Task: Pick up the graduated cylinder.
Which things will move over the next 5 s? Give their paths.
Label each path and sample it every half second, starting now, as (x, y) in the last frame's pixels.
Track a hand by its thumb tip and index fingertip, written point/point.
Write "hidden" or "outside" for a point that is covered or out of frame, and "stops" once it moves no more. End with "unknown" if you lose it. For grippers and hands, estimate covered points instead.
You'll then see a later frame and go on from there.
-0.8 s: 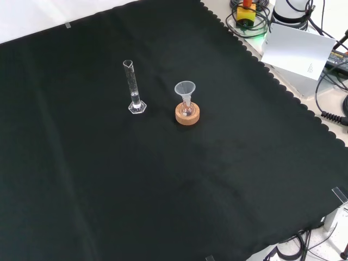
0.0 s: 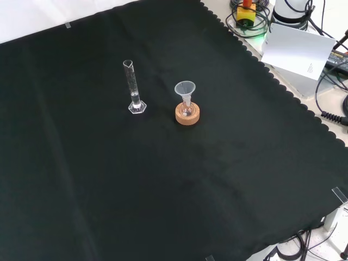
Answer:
white five-fingered robot hand: outside outside outside (142, 15)/(113, 8) (138, 35)/(104, 27) outside (139, 42)/(107, 37) (146, 59)/(114, 57) (147, 62)/(116, 61) (148, 69)/(118, 71) (147, 78)/(119, 82)

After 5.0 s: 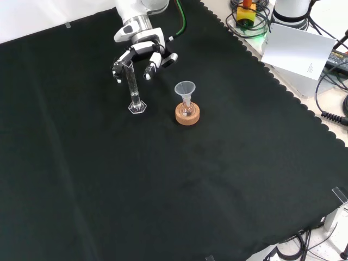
clear glass graduated cylinder: (133, 88) (133, 88) (133, 88) (133, 88) (133, 88) (133, 86) (132, 84) (132, 81) (135, 74) (139, 65) (144, 56)
white five-fingered robot hand: (147, 78)/(119, 82) (147, 81)/(120, 85) (147, 84)/(121, 88) (146, 87)/(122, 91) (145, 88)/(124, 93) (144, 88)/(124, 93) (141, 85)/(124, 91) (139, 83)/(124, 89) (142, 76)/(127, 81) (146, 68)/(131, 72) (151, 60)/(136, 64)

